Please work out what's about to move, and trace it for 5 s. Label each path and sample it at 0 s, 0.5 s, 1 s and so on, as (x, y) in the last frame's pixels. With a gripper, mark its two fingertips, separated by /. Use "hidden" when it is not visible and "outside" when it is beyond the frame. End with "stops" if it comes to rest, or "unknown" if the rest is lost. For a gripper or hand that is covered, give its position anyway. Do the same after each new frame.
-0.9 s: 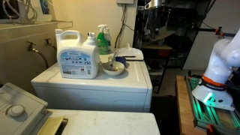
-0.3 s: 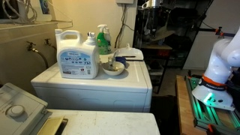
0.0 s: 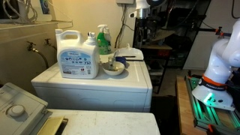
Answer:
black pen: (129, 57) (129, 57) (129, 57) (128, 55) (128, 53) (128, 46) (130, 33) (129, 32) (126, 32) (123, 36) (116, 40)
gripper: (140, 42)/(144, 44) (134, 49)/(137, 52) (131, 51)/(133, 53) (132, 55)/(134, 57) (133, 57)/(133, 58) (133, 44)/(134, 45) (137, 27)/(139, 29) (134, 22)/(137, 23) (129, 21)/(132, 23) (123, 26)/(126, 26) (112, 27)/(116, 27)

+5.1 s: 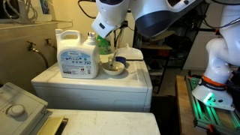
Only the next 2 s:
black pen: (115, 40) (114, 48) (114, 53) (112, 55) (110, 57)
gripper: (112, 27)/(115, 27) (111, 34)/(114, 34) (111, 38)/(114, 38) (107, 37)/(118, 38) (106, 17)/(122, 21)

